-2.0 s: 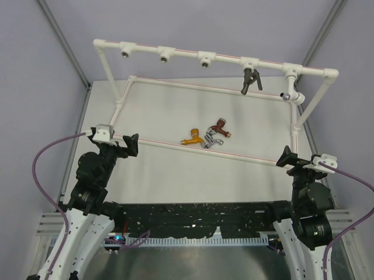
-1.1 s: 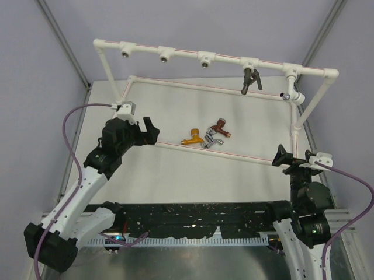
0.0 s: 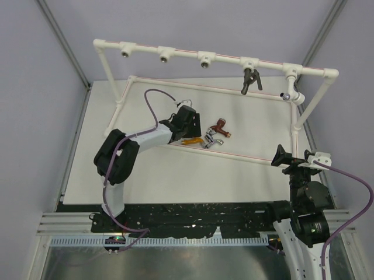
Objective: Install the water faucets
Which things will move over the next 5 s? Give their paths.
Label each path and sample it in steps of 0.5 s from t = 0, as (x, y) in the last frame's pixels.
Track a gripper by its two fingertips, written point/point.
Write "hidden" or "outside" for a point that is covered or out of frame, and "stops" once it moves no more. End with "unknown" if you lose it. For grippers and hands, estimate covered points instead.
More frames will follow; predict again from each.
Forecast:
orange faucet: (193, 138) (193, 138) (190, 132) (190, 126) (195, 128) (200, 129) (204, 132) (207, 135) (214, 141) (214, 141) (221, 139)
robot's left gripper: (185, 132)/(199, 130) (189, 132)/(198, 131) (187, 129)/(195, 129) (185, 113)/(192, 114) (189, 112)/(195, 114) (198, 121)/(205, 124) (200, 121)/(207, 123) (202, 126)/(210, 127) (210, 133)/(218, 135) (211, 133)/(219, 136) (192, 119)/(208, 131)
robot's right gripper: (280, 145)/(305, 149) (280, 145)/(305, 149) (282, 146)/(308, 149) (275, 150)/(302, 147) (256, 150)/(278, 142) (241, 153)/(258, 144) (234, 155)/(248, 147) (225, 156)/(239, 147) (212, 157)/(226, 148) (215, 151)/(219, 149) (220, 150)/(225, 147)

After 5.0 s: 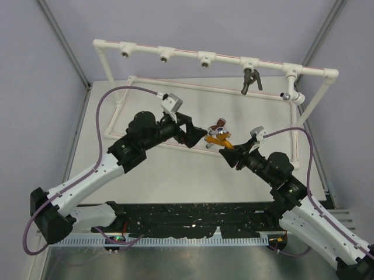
orange faucet: (221, 139) (219, 145) (219, 147) (219, 149) (220, 152) (219, 152) (219, 152) (219, 153) (220, 153) (224, 151) (228, 150)
robot's left gripper: (192, 119)/(207, 131) (199, 131)/(202, 156) (210, 144)/(208, 164) (215, 150)/(214, 155) (212, 152)/(212, 158) (211, 152)/(211, 158) (211, 151)/(211, 157) (210, 152)/(210, 159) (211, 156)/(211, 162) (214, 157)/(213, 164) (185, 123)/(197, 140)
robot's right gripper: (221, 150)/(225, 147) (219, 154)/(223, 150) (219, 156)/(222, 151) (220, 158)/(224, 152) (221, 162)/(234, 143) (214, 163)/(224, 144) (214, 163)/(219, 150) (212, 165)/(218, 148) (214, 164)/(219, 150) (214, 161)/(216, 154) (222, 156)/(226, 150)

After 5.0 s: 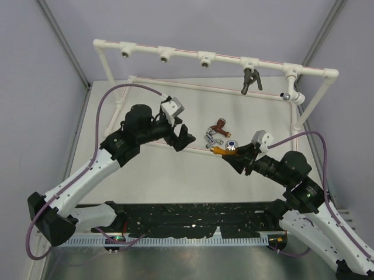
white pipe frame: (214, 100) (214, 100) (214, 101) (212, 107) (210, 115) (208, 120) (208, 121) (208, 121) (207, 121) (203, 124) (203, 126)
robot's left gripper: (182, 121)/(195, 137) (140, 121)/(158, 120) (139, 130)/(156, 126) (143, 145)/(158, 138) (150, 165)/(163, 157) (130, 146)/(150, 150) (112, 93)/(136, 114) (138, 74)/(149, 94) (141, 81)/(143, 86) (133, 88)/(137, 94) (134, 93)/(140, 100)

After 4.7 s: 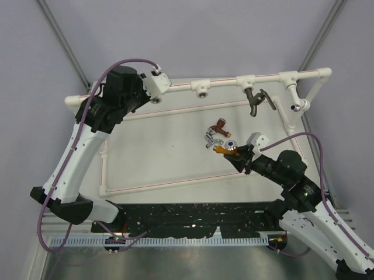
orange faucet: (228, 149) (223, 144) (224, 131) (225, 127) (227, 123) (230, 121) (235, 122) (230, 121) (224, 118) (221, 114) (223, 111)
white pipe frame: (203, 124) (203, 128) (203, 128) (207, 127) (210, 125) (213, 124) (213, 124) (213, 126) stops
robot's left gripper: (134, 89)/(139, 95) (133, 96)/(139, 103) (135, 96)/(141, 103) (144, 91)/(151, 98) (149, 86)/(164, 97) (75, 119)/(106, 120) (83, 138)/(107, 131) (94, 123)/(99, 122) (94, 131)/(101, 129) stops
robot's right gripper: (224, 155)/(228, 149) (220, 148)/(223, 142) (219, 135)/(224, 128) (217, 125)/(222, 118) (223, 118)/(229, 112) (228, 120)/(234, 116) (234, 121)/(241, 116) (234, 121)/(241, 116) (226, 117)/(232, 113) (222, 113)/(226, 110) (227, 109)/(231, 105)

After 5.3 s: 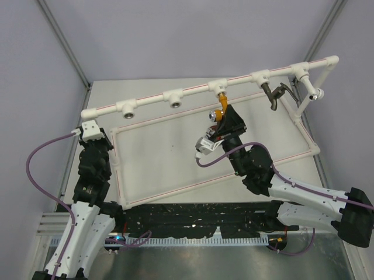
orange faucet: (221, 110) (220, 107) (220, 104) (221, 103) (222, 103) (223, 102) (223, 102) (223, 102) (223, 100) (224, 97) (226, 95)
white pipe frame: (213, 128) (213, 127) (212, 125) (212, 124) (212, 123) (212, 123) (212, 123) (211, 123) (211, 122) stops
robot's right gripper: (224, 108)/(227, 105) (222, 106)/(225, 102) (222, 103)/(226, 98) (224, 102)/(227, 97) (233, 101)/(234, 96) (230, 101)/(231, 95) (229, 103)/(231, 98) (229, 102)/(231, 97) (226, 101)/(230, 96) (223, 100)/(229, 95) (221, 100)/(228, 96)

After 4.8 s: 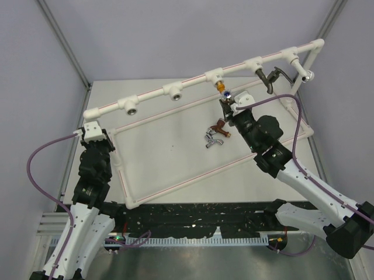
orange faucet: (225, 95) (228, 95) (229, 95) (230, 96) (231, 96) (231, 98) (228, 108) (220, 121) (199, 146) (189, 157) (188, 159)
robot's left gripper: (97, 131)/(104, 129) (97, 131)/(104, 129) (98, 131)/(104, 130) (98, 132)/(104, 130) (98, 132)/(105, 130) (98, 132)/(105, 131) (99, 133)/(105, 131) (97, 138)/(121, 140) (146, 143)/(158, 165) (173, 153)/(176, 175) (179, 162)/(179, 165)
robot's right gripper: (222, 100)/(228, 96) (221, 99)/(227, 96) (222, 97)/(227, 97) (223, 97)/(225, 98) (225, 95)/(225, 98) (226, 95)/(225, 100) (228, 102)/(229, 105) (217, 125)/(221, 122) (197, 151)/(198, 144) (186, 163)/(186, 156) (186, 164)/(185, 156)

